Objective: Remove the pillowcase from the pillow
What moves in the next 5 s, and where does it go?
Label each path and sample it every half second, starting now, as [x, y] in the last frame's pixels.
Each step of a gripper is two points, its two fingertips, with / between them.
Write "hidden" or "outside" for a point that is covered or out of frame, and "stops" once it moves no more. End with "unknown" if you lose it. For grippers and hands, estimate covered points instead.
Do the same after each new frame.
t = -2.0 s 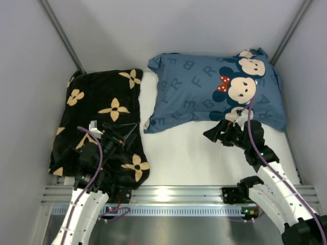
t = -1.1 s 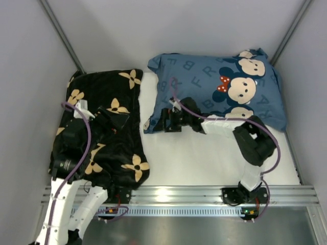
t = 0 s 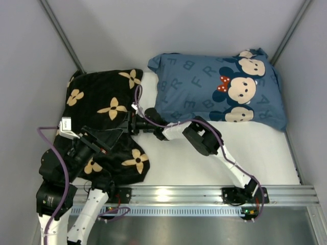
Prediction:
black floral pillowcase: [101, 127] [99, 124] [107, 116] [101, 117] [119, 114] [147, 120] [175, 123] [180, 112] [179, 104] [175, 99] [174, 97]
robot's left gripper: [114, 134]/[121, 129] [116, 134]/[122, 128] [113, 133]/[119, 129] [114, 134]/[121, 130] [112, 135]/[120, 130] [111, 138]/[118, 134] [111, 138]/[118, 134] [106, 138]/[113, 135] [114, 130]/[123, 124] [127, 124]/[139, 115] [127, 119]/[142, 112]
robot's right gripper: [113, 132]/[119, 134] [106, 128]/[107, 128] [119, 108]/[119, 108] [107, 117]/[107, 117] [124, 94]/[125, 94] [151, 83]/[151, 83] [198, 104]/[199, 102] [181, 92]/[182, 91] [144, 82]/[154, 82] [157, 76]/[169, 76] [164, 86]/[174, 86]

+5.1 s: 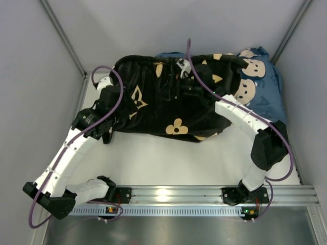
black floral pillowcase: [175, 96] [175, 96] [175, 96] [175, 96] [179, 100] [185, 108] [188, 112] [188, 112] [184, 117] [181, 122] [184, 125]
cream pillow with yellow trim: hidden hidden hidden hidden [178, 102] [185, 109] [188, 113] [188, 113] [186, 116] [183, 120] [186, 123]
robot's left gripper: [119, 112]/[134, 105] [94, 122]/[102, 116] [100, 129]/[107, 122] [106, 129]/[115, 123] [132, 128]/[135, 127] [137, 123]/[141, 121] [139, 128]/[152, 124] [132, 134]/[146, 130] [136, 135]/[136, 135] [113, 140]/[113, 140] [113, 142]/[115, 141]
robot's right gripper: [156, 97]/[165, 95] [126, 110]/[137, 105] [120, 108]/[130, 104] [133, 111]/[133, 111] [153, 108]/[153, 108] [169, 121]/[169, 121] [168, 124]/[168, 124] [169, 124]/[169, 124] [172, 124]/[172, 124] [180, 126]/[180, 126] [188, 126]/[188, 126]

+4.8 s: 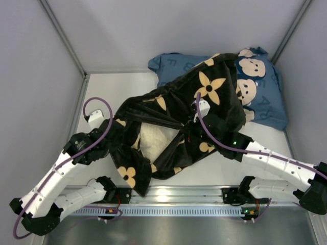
black floral pillowcase: [181, 122] [190, 129] [191, 129] [191, 129] [191, 129] [191, 129] [192, 129] [192, 128] [191, 126] [187, 119] [184, 115]
cream pillow with yellow trim: [184, 121] [192, 127] [192, 128] [192, 128] [192, 128] [192, 128] [193, 128] [193, 127] [192, 126] [188, 120] [186, 120]
robot's left gripper: [113, 143]/[115, 142] [119, 151]/[120, 151] [127, 137]/[142, 133] [150, 159]/[158, 158] [163, 167]/[179, 166] [161, 166]/[176, 162] [170, 168]/[184, 165] [178, 160]/[178, 160] [177, 155]/[178, 154] [169, 143]/[170, 143] [163, 151]/[163, 151]
robot's right gripper: [181, 128]/[181, 128] [206, 126]/[206, 126] [194, 139]/[194, 139] [192, 138]/[192, 138] [192, 138]/[192, 138] [193, 139]/[193, 139] [192, 140]/[192, 140] [185, 152]/[196, 146] [181, 168]/[187, 165] [188, 167]/[188, 167] [199, 135]/[200, 135]

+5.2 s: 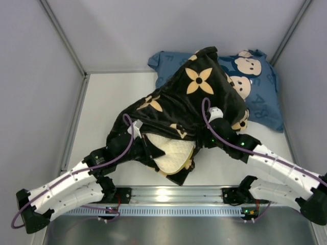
black floral pillowcase: [183, 112] [190, 114] [191, 116] [190, 116] [189, 117] [189, 118] [189, 119] [191, 119] stops
cream pillow with yellow trim: [185, 120] [191, 123] [192, 125] [191, 125] [190, 125] [189, 127] [189, 128] stops
robot's left gripper: [164, 153]/[164, 153] [175, 162]/[176, 162] [172, 164]/[172, 164] [168, 162]/[169, 162] [168, 163]/[169, 163] [168, 163]/[168, 163] [167, 164]/[168, 164] [166, 164]/[167, 164] [166, 165]/[175, 164] [150, 152]/[162, 149] [128, 158]/[138, 148]
robot's right gripper: [194, 140]/[207, 137] [184, 141]/[194, 135] [163, 156]/[169, 147] [159, 152]/[166, 145] [165, 142]/[173, 134] [163, 142]/[172, 133] [156, 141]/[158, 139] [162, 113]/[162, 113] [165, 111]/[176, 109] [176, 131]/[186, 124] [163, 166]/[172, 155]

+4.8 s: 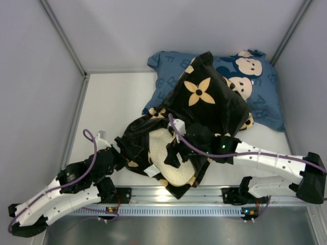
black floral pillowcase: [193, 119] [193, 119] [193, 120] [196, 122] [197, 123] [198, 124] [204, 123] [205, 121] [202, 120] [199, 122] [190, 124]
cream pillow with yellow trim: [191, 129] [191, 129] [192, 129] [195, 130] [196, 131] [197, 131] [201, 130] [200, 131] [195, 133] [190, 135] [180, 135]
robot's left gripper: [130, 157]/[141, 148] [127, 158]/[138, 149] [129, 157]/[142, 149] [141, 146]/[157, 142] [148, 149]/[158, 148] [149, 155]/[149, 155] [144, 154]/[144, 154] [141, 145]/[141, 145] [141, 131]/[151, 128] [131, 133]/[144, 128] [138, 153]/[148, 148]
robot's right gripper: [165, 162]/[172, 152] [160, 169]/[170, 157] [168, 160]/[168, 160] [178, 163]/[178, 163] [181, 163]/[181, 163] [186, 160]/[186, 160] [201, 151]/[201, 151] [206, 151]/[206, 151] [191, 159]/[191, 159] [175, 162]/[175, 162] [147, 148]/[158, 140]

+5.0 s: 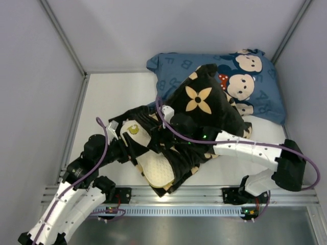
black floral pillowcase: [190, 125] [190, 125] [189, 125] [189, 125] [188, 122] [186, 120] [185, 120] [186, 129] [186, 129] [189, 130] [210, 138]
cream pillow with yellow trim: [179, 135] [179, 135] [179, 135] [180, 134] [177, 129] [170, 128] [166, 132] [167, 142] [167, 142] [167, 143] [166, 146]
robot's left gripper: [139, 153]/[148, 149] [146, 162]/[156, 157] [147, 164]/[159, 161] [155, 157]/[155, 157] [156, 148]/[156, 148] [146, 142]/[146, 142] [141, 148]/[141, 148] [142, 156]/[142, 156] [143, 158]/[144, 158] stops
robot's right gripper: [148, 147]/[158, 139] [175, 142]/[186, 135] [174, 149]/[185, 142] [172, 160]/[182, 152] [173, 159]/[179, 155] [187, 147]/[187, 147] [183, 144]/[193, 140] [152, 124]/[164, 117] [141, 127]/[150, 121] [150, 112]/[150, 112] [195, 98]/[195, 98]

